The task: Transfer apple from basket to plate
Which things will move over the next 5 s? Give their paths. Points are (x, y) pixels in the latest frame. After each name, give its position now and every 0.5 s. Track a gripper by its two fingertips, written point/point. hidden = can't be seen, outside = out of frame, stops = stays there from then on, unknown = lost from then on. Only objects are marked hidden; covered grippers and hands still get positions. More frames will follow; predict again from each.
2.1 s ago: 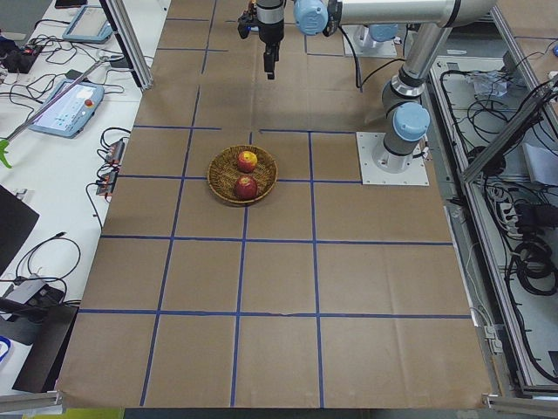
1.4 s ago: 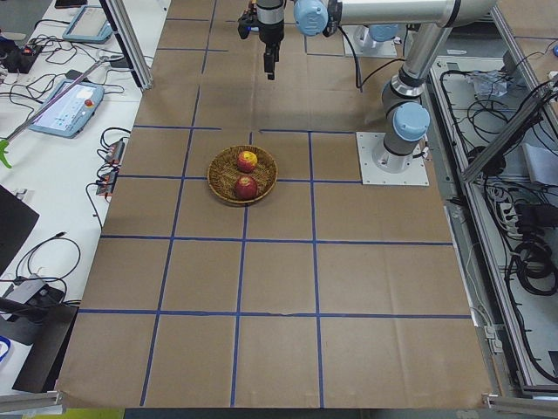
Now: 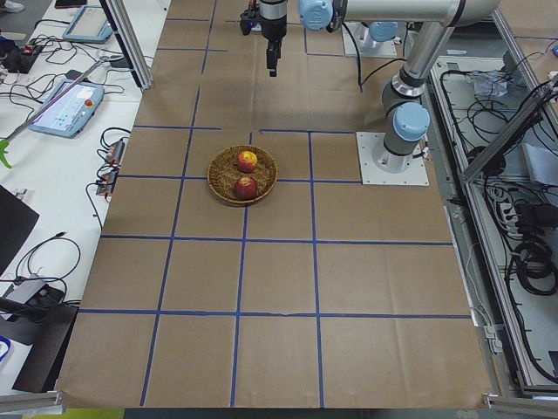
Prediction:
red-yellow apple: (247, 161) (247, 161) (247, 161) (247, 161) (247, 161) (247, 161) (247, 161) (246, 150) (244, 133) (245, 112) (254, 80)
robot's left gripper: (274, 78)/(277, 61) (262, 92)/(267, 77) (240, 136)/(248, 118) (232, 164)/(242, 146) (239, 165)/(248, 147) (241, 168)/(250, 149) (243, 172)/(252, 154) (244, 172)/(252, 156) (242, 161)/(247, 151) (244, 121)/(247, 112) (254, 90)/(255, 82)

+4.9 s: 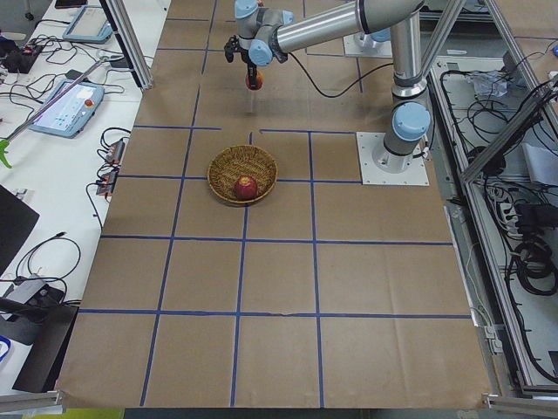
robot's left gripper: (254, 93)/(254, 84) (256, 82)/(256, 74) (255, 84)/(255, 76) (254, 86)/(255, 79) (255, 88)/(256, 80) (255, 90)/(256, 80) (252, 87)/(253, 74) (248, 72)/(249, 57) (244, 73)/(249, 57) (246, 67)/(251, 50) (247, 64)/(253, 46)
robot's right gripper: outside outside outside outside outside outside outside outside outside outside (257, 4)/outside

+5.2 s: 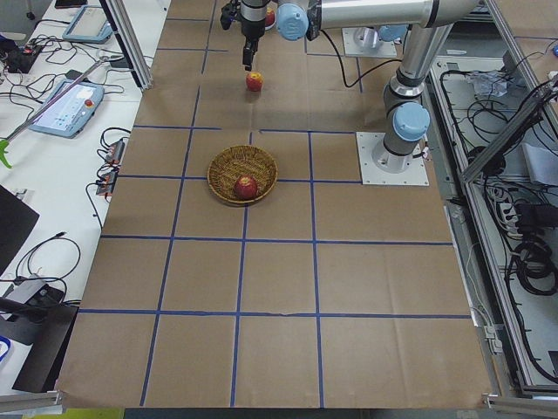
robot's left gripper: (249, 71)/(255, 53) (253, 82)/(259, 66) (263, 83)/(269, 66) stops
robot's right gripper: (254, 16)/(257, 3) (252, 47)/(255, 33) (250, 69)/(253, 55) (250, 84)/(253, 70) (253, 89)/(255, 76) (252, 83)/(253, 75) (247, 42)/(248, 34) (250, 1)/outside outside (258, 3)/outside (258, 3)/outside

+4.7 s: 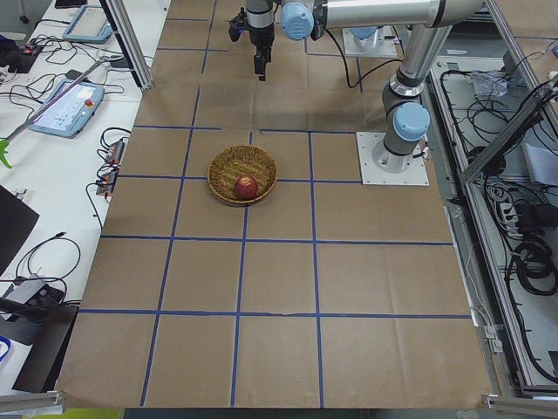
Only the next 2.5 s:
robot's right gripper: (258, 4)/outside (257, 3)/outside outside outside outside outside

